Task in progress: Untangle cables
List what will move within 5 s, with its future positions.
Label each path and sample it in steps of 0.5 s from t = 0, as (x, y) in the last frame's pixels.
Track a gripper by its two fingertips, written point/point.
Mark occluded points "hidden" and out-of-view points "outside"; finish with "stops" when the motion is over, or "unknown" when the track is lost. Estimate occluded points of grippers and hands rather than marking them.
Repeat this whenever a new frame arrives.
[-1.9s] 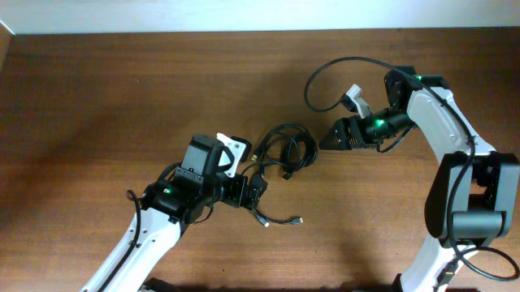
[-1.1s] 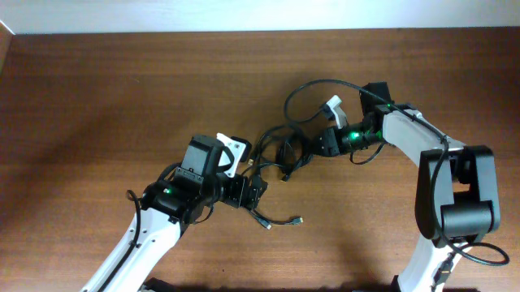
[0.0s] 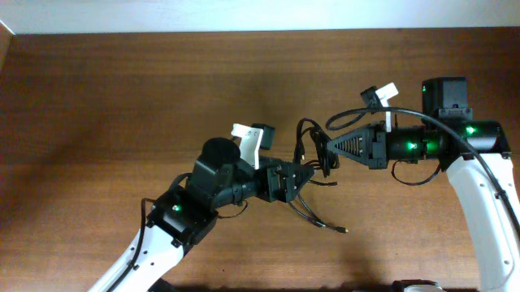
tangled black cable bundle: (315, 165) (317, 165) (314, 168) (327, 163) (318, 168) (278, 186) (237, 204) (244, 200) (223, 195) (292, 159) (313, 148)
robot's left gripper: (282, 162)/(312, 170) (314, 164)/(342, 183) (313, 168)/(328, 176) (303, 162)/(337, 184) (311, 158)/(333, 169) (305, 160)/(322, 169) (227, 165)/(245, 165) (227, 210)/(253, 230) (252, 203)/(266, 225) (273, 127)/(274, 127) (326, 119)/(326, 118)
robot's right gripper: (329, 145)/(329, 145) (328, 145)/(328, 145) (319, 151)/(319, 151) (344, 143)/(344, 143) (342, 146)/(342, 146) (335, 152)/(341, 149) (341, 160)/(363, 156) (342, 161)/(364, 157) (342, 160)/(365, 157) (337, 159)/(354, 153) (335, 153)/(334, 125)

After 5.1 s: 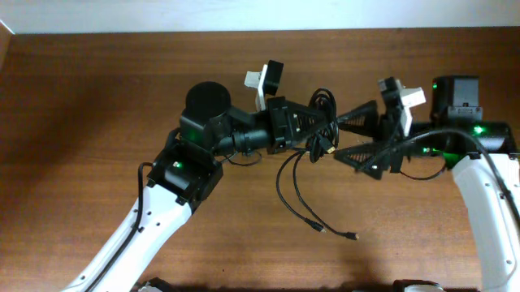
tangled black cable bundle: (317, 146) (321, 144) (333, 141) (338, 140) (339, 140) (337, 142) (334, 147) (337, 139) (327, 139) stops
robot's left gripper: (331, 119)/(331, 119) (324, 115)/(324, 115) (317, 144)/(333, 148) (312, 123)/(347, 137) (306, 130)/(333, 136) (335, 135)/(335, 135) (334, 134)/(334, 134) (340, 130)/(340, 130) (326, 137)/(326, 137) (311, 139)/(323, 143) (313, 138)/(323, 141)
robot's right gripper: (336, 153)/(333, 123) (317, 146)/(317, 145) (350, 124)/(350, 124) (350, 125)/(350, 125) (350, 125)/(350, 125) (350, 125)/(350, 125) (348, 133)/(352, 128) (337, 135)/(341, 130) (340, 134)/(340, 134) stops

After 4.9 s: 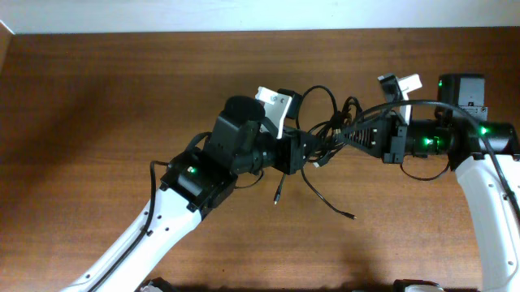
tangled black cable bundle: (327, 138) (331, 150) (337, 150) (324, 149) (308, 149) (287, 135) (326, 165) (323, 179) (303, 173) (311, 161) (341, 173)
robot's left gripper: (310, 136)/(322, 141) (331, 143)/(331, 143) (329, 136)/(329, 136) (330, 146)/(330, 146) (275, 156)/(275, 156) (248, 134)/(248, 134) (319, 168)/(319, 168) (317, 178)/(317, 178) (250, 182)/(250, 182) (296, 159)/(296, 159) (332, 172)/(332, 172)
robot's right gripper: (336, 133)/(336, 133) (336, 138)/(337, 135) (335, 143)/(339, 136) (339, 138)/(339, 138) (372, 120)/(372, 120) (407, 154)/(415, 155) (331, 193)/(331, 171) (332, 184)/(332, 184) (374, 148)/(374, 148) (369, 174)/(379, 164) (336, 187)/(340, 172)

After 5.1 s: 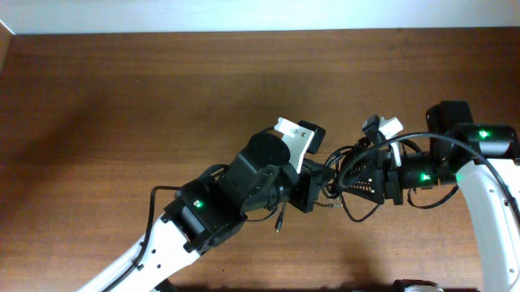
tangled black cable bundle: (343, 176) (310, 190) (306, 187) (308, 179) (311, 172) (315, 164) (303, 161) (288, 160) (339, 195) (348, 195) (339, 172)
robot's left gripper: (332, 172)/(332, 172) (291, 196)/(291, 196) (257, 199)/(257, 199) (327, 175)/(327, 175) (339, 189)/(339, 189) (329, 169)/(329, 169) (333, 134)/(333, 134) (269, 154)/(269, 154) (317, 173)/(317, 173) (339, 189)/(339, 189) (316, 189)/(314, 244)
robot's right gripper: (337, 185)/(339, 175) (335, 178)/(335, 177) (366, 174)/(366, 174) (355, 179)/(367, 172) (358, 165)/(359, 163) (361, 164)/(366, 159) (344, 188)/(351, 165) (341, 193)/(351, 176) (332, 166)/(340, 163) (343, 176)/(343, 176) (346, 152)/(346, 151)

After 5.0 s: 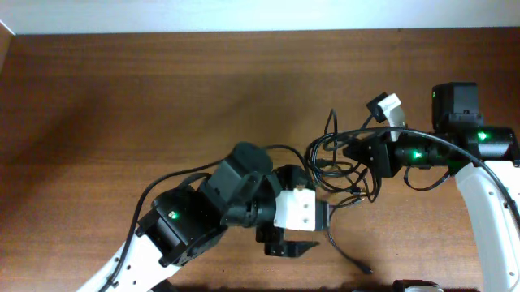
tangled black cable bundle: (339, 172) (334, 158) (326, 147) (303, 148) (323, 149) (331, 156) (335, 152) stops
robot's left gripper: (316, 189)/(314, 244) (284, 135)/(326, 162) (311, 153)/(312, 153) (287, 139)/(288, 140) (322, 144)/(323, 144) (330, 147)/(343, 172) (309, 128)/(337, 157) (325, 144)/(338, 164) (340, 157)/(340, 157) (321, 144)/(321, 144) (335, 150)/(335, 150)
robot's right gripper: (346, 152)/(346, 151) (341, 131)/(341, 131) (341, 125)/(341, 124) (335, 134)/(350, 131) (338, 135)/(340, 141) (340, 135)/(340, 135) stops

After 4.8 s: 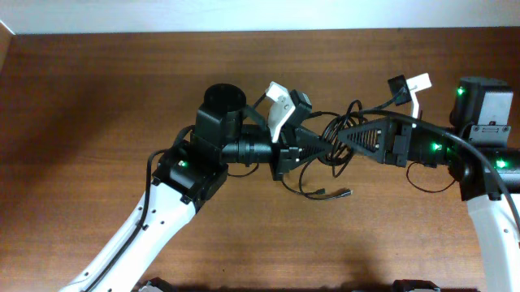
tangled black cable bundle: (335, 148) (336, 148) (337, 148) (338, 148) (341, 146) (329, 144) (329, 146) (328, 147) (323, 146) (312, 142) (305, 140)
robot's left gripper: (331, 146)/(331, 146) (336, 151)/(336, 151) (336, 151)/(336, 151) (337, 147)/(337, 147) (344, 146)/(344, 146) (316, 127)/(316, 127) (334, 141)/(334, 141) (337, 138)/(337, 138) (341, 144)/(341, 144) (296, 134)/(296, 134) (273, 135)/(273, 135)
robot's right gripper: (339, 135)/(340, 134) (339, 137)/(339, 137) (339, 137)/(339, 136) (339, 136)/(340, 133) (339, 133)/(339, 133) (334, 137)/(337, 131) (334, 132)/(343, 128) (334, 129)/(344, 131) (334, 132)/(335, 132) (360, 124)/(360, 124) (372, 113)/(373, 114)

